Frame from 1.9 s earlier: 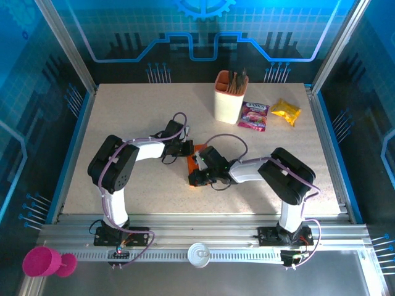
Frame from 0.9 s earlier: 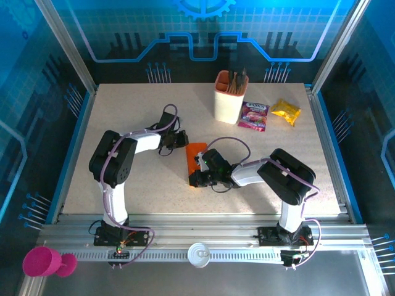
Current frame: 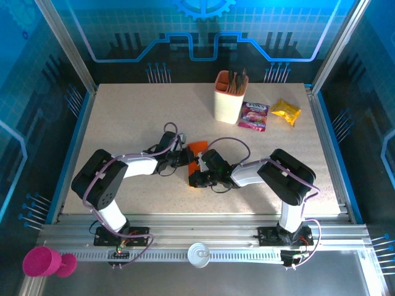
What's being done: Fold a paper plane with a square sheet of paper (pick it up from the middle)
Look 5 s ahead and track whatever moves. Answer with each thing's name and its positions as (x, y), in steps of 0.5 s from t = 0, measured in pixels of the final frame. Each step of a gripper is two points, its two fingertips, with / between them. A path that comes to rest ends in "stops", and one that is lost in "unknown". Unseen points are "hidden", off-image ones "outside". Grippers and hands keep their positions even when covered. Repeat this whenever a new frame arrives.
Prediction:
robot's left gripper: (194, 157)/(194, 157) (191, 163)/(191, 163) (191, 154)/(191, 154) (189, 146)/(190, 145) (190, 145)/(190, 145) (186, 143)/(186, 143) stops
robot's right gripper: (190, 183)/(190, 183) (190, 183)/(190, 183) (190, 183)/(190, 183) (190, 183)/(190, 183) (190, 182)/(190, 182) (187, 173)/(187, 173) (189, 161)/(189, 161) (182, 160)/(182, 160) (186, 165)/(186, 165) (187, 176)/(187, 176) (194, 194)/(194, 194)

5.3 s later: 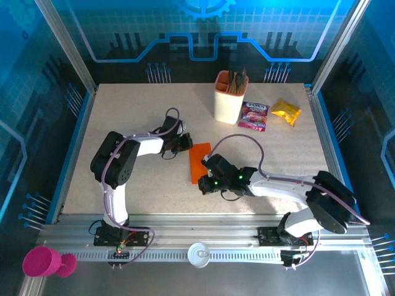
robot's left gripper: (191, 145)/(191, 145) (192, 149)/(192, 148) (190, 151)/(190, 151) (195, 162)/(195, 162) (195, 156)/(195, 156) (192, 149)/(192, 149) (190, 145)/(191, 144) (180, 132)/(181, 132) (170, 125)/(180, 122) (180, 142)/(195, 141) (179, 161)/(195, 163)
robot's right gripper: (200, 184)/(201, 184) (204, 173)/(204, 173) (192, 177)/(192, 177) (188, 179)/(188, 179) (189, 179)/(189, 179) (189, 179)/(189, 179) (188, 180)/(188, 180) (187, 174)/(187, 174) (194, 153)/(214, 152) (221, 156)/(243, 158) (220, 167)/(241, 169)

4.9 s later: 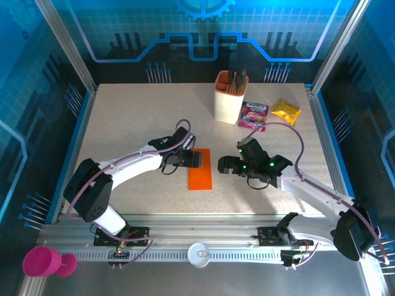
robot's left gripper: (181, 159)/(197, 161) (176, 164)/(193, 166) (172, 159)/(190, 160) stops
robot's right gripper: (222, 165)/(242, 168) (215, 176)/(226, 179) (212, 173)/(219, 176) (211, 180)/(216, 182) (211, 181)/(214, 182) (205, 184)/(208, 185) stops

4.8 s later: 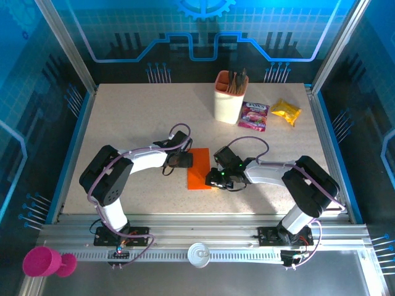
robot's right gripper: (207, 184)/(212, 185) (202, 177)/(206, 178) (204, 178)/(210, 179) (205, 179)/(216, 181) (205, 183)/(213, 184) (206, 184)/(211, 185) (198, 182)/(203, 183) (196, 182)/(202, 183) stops

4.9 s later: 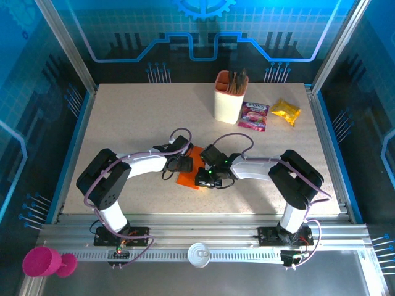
orange folded paper: (193, 167) (193, 167) (199, 168) (201, 169) stops
robot's left gripper: (171, 165)/(187, 166) (173, 166)/(189, 164) (190, 171)/(208, 170) (186, 178)/(203, 178) (195, 175)/(213, 175) (178, 161)/(196, 162) (175, 161)/(192, 161) stops
robot's right gripper: (197, 185)/(200, 185) (210, 180)/(214, 181) (225, 176)/(230, 178) (229, 177)/(235, 178) (228, 181)/(236, 183) (220, 185)/(227, 187) (214, 184)/(220, 186) (213, 183)/(218, 185) (213, 182)/(219, 184) (213, 184)/(219, 185) (210, 183)/(214, 184)

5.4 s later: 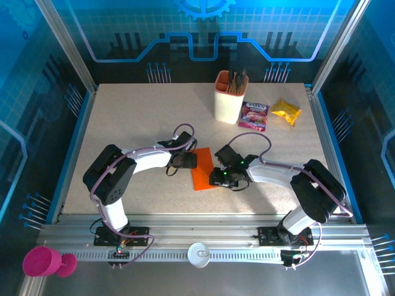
orange folded paper: (202, 169) (201, 168) (202, 168) (201, 167) (199, 167) (197, 165) (196, 165) stops
robot's left gripper: (174, 162)/(191, 163) (174, 162)/(191, 163) (174, 162)/(191, 163) (174, 162)/(191, 163) (174, 162)/(191, 163) (174, 162)/(191, 163) (174, 162)/(191, 163) (175, 163)/(192, 163) (177, 175)/(191, 177) (186, 180)/(198, 185) (189, 178)/(200, 184)
robot's right gripper: (212, 183)/(219, 184) (209, 186)/(215, 186) (212, 184)/(218, 185) (212, 185)/(217, 186) (208, 183)/(213, 183) (205, 181)/(208, 182) (206, 181)/(206, 181) (206, 180)/(206, 180) stops

